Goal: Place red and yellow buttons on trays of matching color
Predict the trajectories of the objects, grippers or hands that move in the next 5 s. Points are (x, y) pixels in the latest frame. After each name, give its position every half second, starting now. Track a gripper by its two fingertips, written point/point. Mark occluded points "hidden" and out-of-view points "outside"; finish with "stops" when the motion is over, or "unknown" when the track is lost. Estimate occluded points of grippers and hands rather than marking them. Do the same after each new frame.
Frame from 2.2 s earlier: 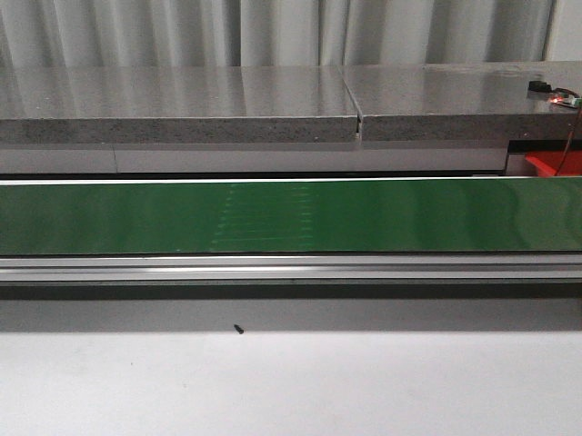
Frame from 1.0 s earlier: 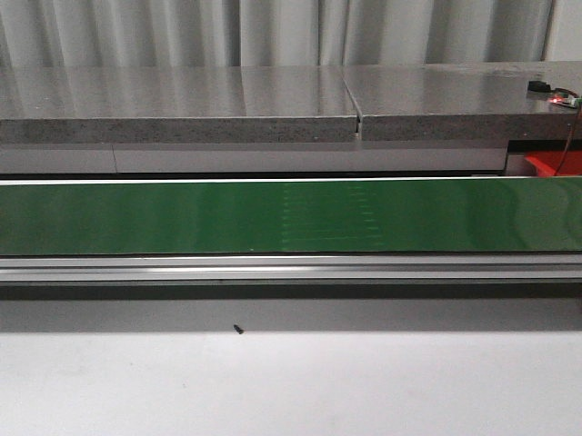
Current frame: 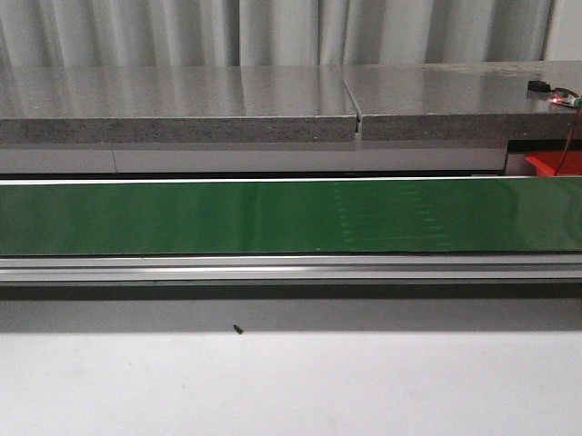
yellow mushroom push button: hidden hidden (2, 216) (9, 195) (25, 193) (52, 193) (83, 193) (117, 192) (149, 192) (180, 191) (210, 191)

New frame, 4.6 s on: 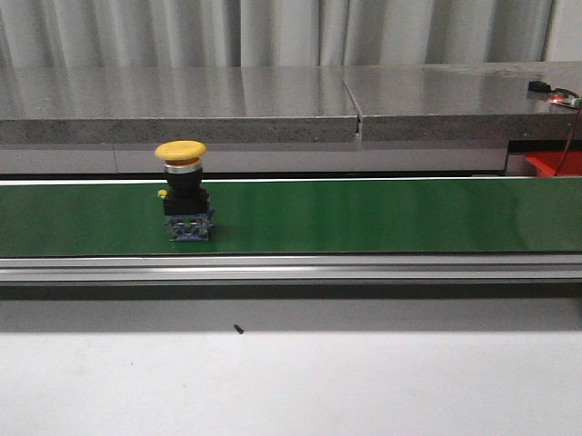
yellow mushroom push button: (185, 191) (217, 191) (248, 191) (279, 190) (313, 190) (348, 190) (382, 189) (414, 189) (446, 189) hidden hidden
yellow mushroom push button: hidden (1, 223) (6, 205) (23, 199) (53, 198) (88, 198) (123, 197) (155, 197) (187, 196) (220, 196) (253, 196)
robot's right gripper: outside outside outside outside outside outside (536, 69)/outside (434, 102)/(497, 111) (425, 159)/(463, 162) (491, 98)/(524, 104) outside

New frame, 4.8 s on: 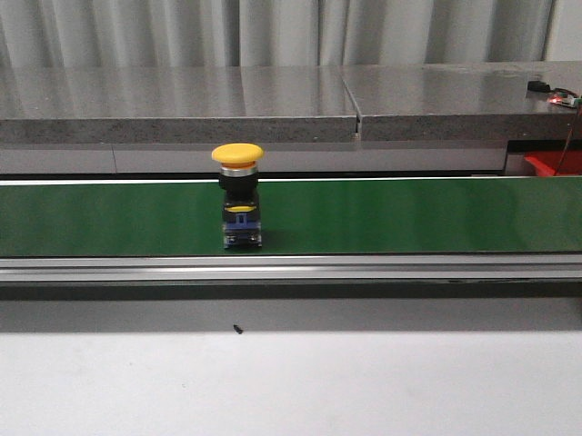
yellow mushroom push button: (240, 196) (273, 196) (306, 195) (339, 195) (372, 194) (406, 194) (442, 193) (476, 193) (510, 193) (538, 172) (564, 147)
robot's right gripper: outside outside outside outside outside outside outside outside (520, 175)/(572, 168) (519, 176)/(546, 173) (553, 130)/(580, 127)

